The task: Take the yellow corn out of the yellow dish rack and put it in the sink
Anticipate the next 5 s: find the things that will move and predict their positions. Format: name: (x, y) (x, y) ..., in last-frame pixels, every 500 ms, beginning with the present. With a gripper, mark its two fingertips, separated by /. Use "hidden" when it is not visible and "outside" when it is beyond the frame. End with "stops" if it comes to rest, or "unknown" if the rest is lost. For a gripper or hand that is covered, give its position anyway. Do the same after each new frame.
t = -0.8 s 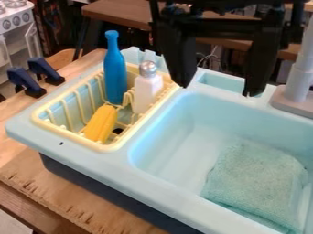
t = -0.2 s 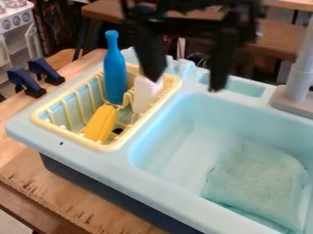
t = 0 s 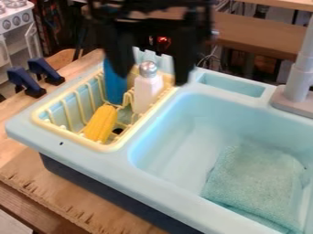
yellow corn: (101, 124) (101, 124) (101, 124) (101, 124) (102, 118) (105, 109) (107, 101) (139, 89) (168, 108) (185, 128) (188, 147)
black gripper: (124, 77)/(179, 85) (94, 93)/(135, 94) (87, 106)/(123, 109) (89, 119)/(122, 128) (91, 117)/(121, 126) (92, 110)/(120, 119) (93, 103)/(119, 112) (124, 92)/(154, 101) (153, 112)/(181, 121) (170, 131)/(196, 142) (173, 149)/(200, 162)

